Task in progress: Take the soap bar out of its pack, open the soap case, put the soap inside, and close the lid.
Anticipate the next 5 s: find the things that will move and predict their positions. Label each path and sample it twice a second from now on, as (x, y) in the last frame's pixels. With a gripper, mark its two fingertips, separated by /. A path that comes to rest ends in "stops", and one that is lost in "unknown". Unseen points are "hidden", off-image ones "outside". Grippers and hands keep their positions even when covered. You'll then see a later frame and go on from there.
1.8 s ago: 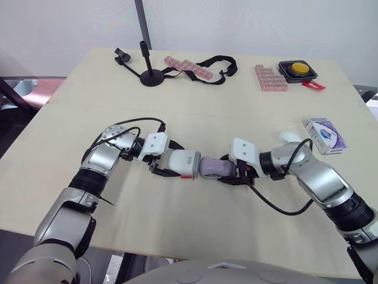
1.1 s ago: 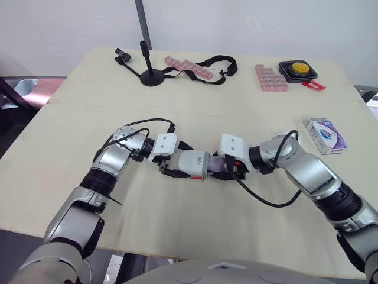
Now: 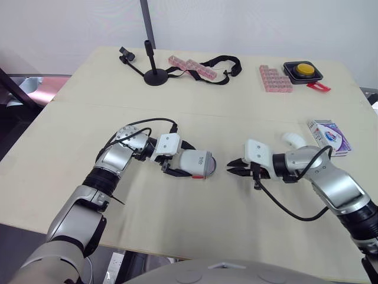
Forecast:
purple soap bar: (200, 164) (199, 163) (200, 160) (200, 157) (212, 156) (218, 158) (220, 159) (220, 157) (223, 158) (245, 157) (243, 154)
white soap case body with red tab: (197, 163) (197, 162) (197, 160) (197, 157) (208, 156) (214, 158) (216, 159) (216, 158) (219, 158) (239, 159) (237, 157)
left gripper: (193, 175)/(197, 151) (193, 174)/(197, 150) (194, 172)/(197, 148) (195, 170)/(197, 145) (207, 169)/(207, 142) (212, 173)/(213, 144) (214, 173)/(215, 144) (215, 172)/(215, 143) (213, 171)/(213, 142) (201, 164)/(198, 139) (232, 171)/(230, 141)
right gripper: (226, 170)/(226, 165) (213, 167)/(213, 164) (228, 166)/(228, 162) (243, 164)/(243, 160) (231, 173)/(236, 167) (219, 171)/(226, 166) (214, 168)/(222, 164) (214, 165)/(221, 163) (217, 165)/(224, 164) (240, 169)/(245, 154) (245, 168)/(246, 150)

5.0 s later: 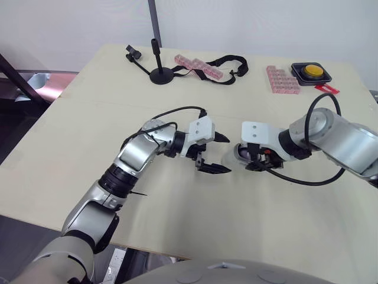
purple soap bar: (243, 154) (239, 154) (237, 155) (236, 155) (236, 156) (236, 156) (235, 159) (225, 165) (220, 170) (216, 174) (217, 174)
white soap case body with red tab: (237, 157) (233, 157) (232, 157) (230, 158) (230, 158) (231, 158) (231, 161) (223, 168) (219, 172) (214, 176) (215, 176)
white soap case lid: hidden hidden hidden hidden hidden hidden hidden (302, 144) (298, 143) stops
left gripper: (232, 171)/(230, 141) (239, 168)/(237, 140) (239, 169)/(238, 142) (239, 170)/(238, 144) (239, 167)/(239, 149) (239, 168)/(238, 149) (236, 170)/(235, 151) (225, 177)/(222, 157) (220, 181)/(218, 161) (215, 185)/(213, 165) (216, 185)/(214, 165)
right gripper: (245, 168)/(246, 150) (240, 168)/(242, 149) (239, 168)/(241, 149) (238, 169)/(240, 150) (238, 169)/(240, 150) (238, 172)/(240, 150) (240, 180)/(244, 151) (250, 175)/(255, 151) (260, 161)/(269, 138) (270, 146)/(283, 126) (284, 140)/(300, 127)

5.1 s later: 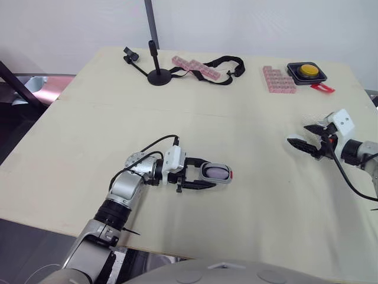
white soap case lid: (297, 143) (297, 143) (296, 142) (284, 141) (245, 149) (226, 162) (220, 164) (219, 164) (220, 165) (218, 162) (218, 162)
left gripper: (217, 185)/(214, 164) (217, 185)/(215, 164) (218, 184)/(216, 164) (218, 184)/(216, 164) (218, 183)/(216, 163) (219, 181)/(217, 161) (220, 180)/(218, 161) stops
right gripper: (286, 139)/(303, 127) (287, 143)/(302, 131) (286, 145)/(300, 135) (278, 146)/(288, 135) (241, 159)/(244, 139) (221, 172)/(225, 151) (214, 174)/(218, 154) (214, 174)/(218, 153) (214, 178)/(218, 154) (216, 186)/(219, 153) (213, 181)/(217, 151)

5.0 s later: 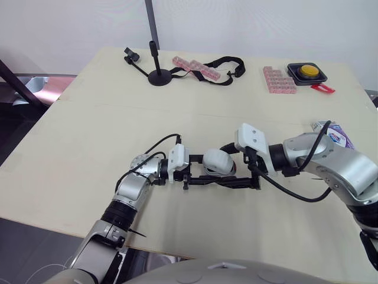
white soap case lid: (218, 162) (218, 161) (219, 162) (219, 162) (220, 163) (220, 163) (221, 163) (221, 164) (222, 166) stops

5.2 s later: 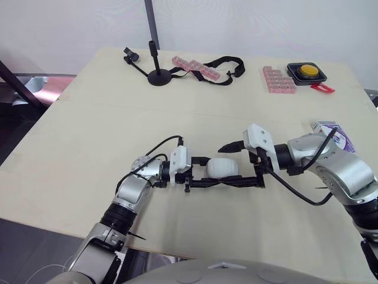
right gripper: (218, 180)/(217, 151) (218, 180)/(217, 151) (218, 176)/(218, 148) (221, 178)/(221, 149) (247, 188)/(248, 159) (258, 192)/(264, 167) (249, 164)/(252, 151) (237, 143)/(237, 141) (217, 153)/(217, 151) (218, 161)/(218, 159) (219, 162)/(219, 161)

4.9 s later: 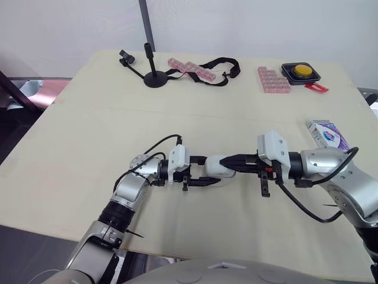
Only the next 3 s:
white soap case body with red tab: (219, 173) (218, 172) (213, 173) (208, 174) (207, 175) (206, 177) (206, 179)
white soap case lid: (220, 166) (219, 165) (214, 161) (209, 157) (208, 157) stops
left gripper: (221, 180)/(219, 161) (220, 180)/(217, 161) (216, 177)/(214, 161) (212, 173)/(210, 161) (212, 174)/(209, 164) (212, 175)/(209, 168) (212, 176)/(209, 172)
right gripper: (219, 163)/(219, 161) (218, 161)/(219, 159) (233, 170)/(233, 161) (247, 179)/(248, 163) (249, 184)/(249, 163) (247, 189)/(247, 161) (246, 193)/(245, 159)

